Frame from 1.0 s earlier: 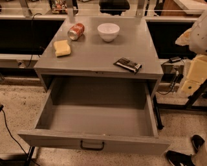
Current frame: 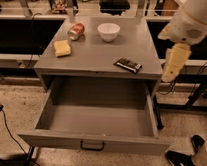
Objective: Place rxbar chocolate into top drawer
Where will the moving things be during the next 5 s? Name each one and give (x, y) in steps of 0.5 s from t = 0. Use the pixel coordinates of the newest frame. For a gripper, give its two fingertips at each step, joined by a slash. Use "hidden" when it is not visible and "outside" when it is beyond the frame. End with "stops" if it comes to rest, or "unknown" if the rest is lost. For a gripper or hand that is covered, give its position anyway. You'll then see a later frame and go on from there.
black chocolate rxbar: (128, 65) (128, 65) (128, 65) (128, 65) (128, 65) (127, 66) (125, 67) (126, 67) (127, 66) (123, 53) (114, 53)
robot gripper: (166, 80)/(159, 37) (149, 69)/(150, 33) (135, 69)/(145, 38) (126, 72)/(138, 47) (124, 73)/(132, 57) (125, 71)/(129, 62) (125, 71)/(127, 65) (125, 70)/(127, 64) (126, 67)/(127, 63) (126, 53)/(127, 47) (119, 52)/(119, 46)

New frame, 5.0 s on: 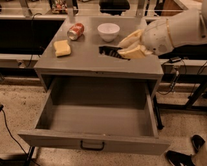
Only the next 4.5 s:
black chocolate rxbar: (114, 53) (106, 70) (103, 85) (104, 89) (103, 95) (100, 102) (98, 109) (99, 114) (100, 124) (100, 124)
robot gripper: (119, 52)/(119, 46) (110, 70)/(110, 64) (106, 85)/(105, 80) (106, 89)/(105, 84) (104, 95)/(104, 90) (102, 102)/(101, 97) (99, 109)/(99, 104) (100, 114)/(100, 102) (102, 124)/(102, 92) (103, 125)/(102, 89)

